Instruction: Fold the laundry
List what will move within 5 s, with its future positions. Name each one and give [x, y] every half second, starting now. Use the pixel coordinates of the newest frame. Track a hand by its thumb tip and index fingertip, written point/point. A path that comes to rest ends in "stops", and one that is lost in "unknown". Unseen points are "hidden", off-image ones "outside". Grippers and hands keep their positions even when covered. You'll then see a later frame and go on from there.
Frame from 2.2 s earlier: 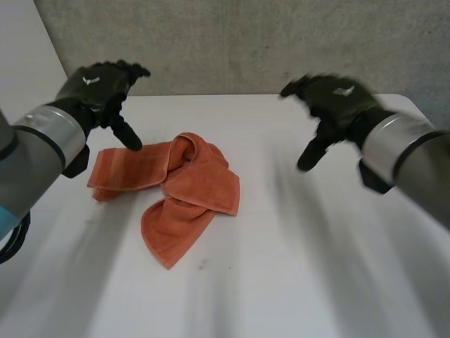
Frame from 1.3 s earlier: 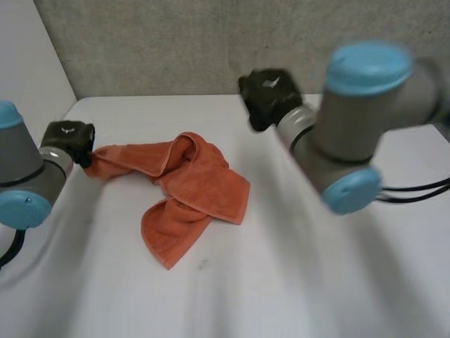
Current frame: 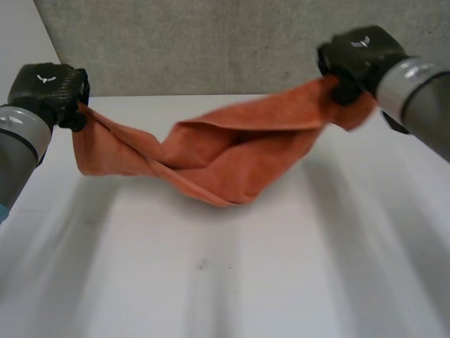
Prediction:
orange towel: [222, 145] [243, 123] [249, 167] [250, 188] [250, 188] [250, 189] [250, 188] [251, 187] [255, 198] [249, 151] [245, 131]
left robot hand: [79, 127]/[84, 107] [90, 89]/[93, 67] [110, 175]/[115, 153] [125, 225]/[133, 177] [133, 217]/[141, 177] [141, 201]/[148, 179] [140, 197]/[146, 175] [139, 198]/[146, 176] [121, 187]/[127, 171] [92, 108]/[98, 92] [92, 116]/[99, 98]
right robot hand: [341, 99]/[326, 75] [363, 78]/[352, 55] [345, 169]/[334, 149] [344, 199]/[331, 180] [345, 200]/[333, 181] [345, 202]/[333, 183] [347, 196]/[334, 177] [348, 195]/[335, 176] [377, 197]/[360, 180] [414, 118]/[399, 98] [398, 113]/[385, 94]

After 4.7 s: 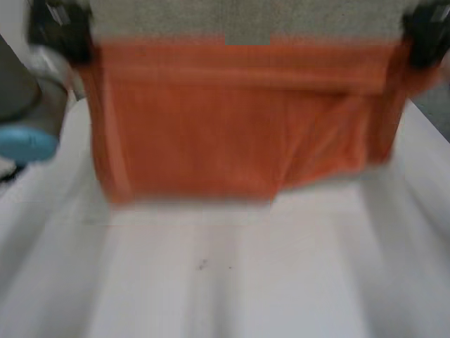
orange towel: [243, 113] [246, 143] [245, 159] [243, 175] [242, 184] [242, 183] [246, 191] [254, 192] [239, 79] [238, 165] [246, 196]
left robot hand: [86, 60]/[91, 44] [96, 154]/[103, 134] [101, 170]/[109, 148] [106, 186]/[114, 161] [109, 196]/[118, 170] [110, 198]/[118, 171] [96, 219]/[106, 198] [102, 208]/[114, 186] [81, 105]/[87, 81] [94, 206]/[102, 184] [108, 211]/[116, 191]
right robot hand: [420, 62]/[409, 40] [384, 147]/[369, 130] [387, 183]/[370, 156] [390, 218]/[371, 182] [387, 233]/[368, 196] [376, 216]/[360, 190] [416, 206]/[398, 188] [431, 182]/[412, 165] [440, 98]/[427, 75] [411, 188]/[395, 171] [403, 202]/[387, 185]

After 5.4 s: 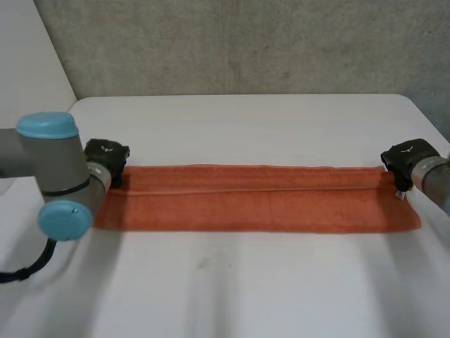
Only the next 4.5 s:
orange towel: [254, 199] [254, 197] [255, 195] [257, 194] [261, 194] [266, 194] [258, 201] [257, 204] [234, 206] [236, 207]
left robot hand: [117, 185]/[124, 165] [115, 197]/[125, 168] [113, 208]/[126, 170] [112, 217]/[127, 171] [113, 221]/[128, 172] [114, 225]/[129, 173] [117, 229]/[133, 176] [121, 232]/[137, 177] [122, 220]/[139, 163] [231, 187]/[245, 127]
right robot hand: [401, 188]/[388, 170] [395, 205]/[380, 177] [388, 221]/[371, 184] [362, 224]/[343, 184] [308, 207]/[285, 173] [254, 189]/[227, 162] [307, 213]/[293, 192] [333, 199]/[319, 179] [200, 229]/[180, 208] [300, 190]/[287, 128]

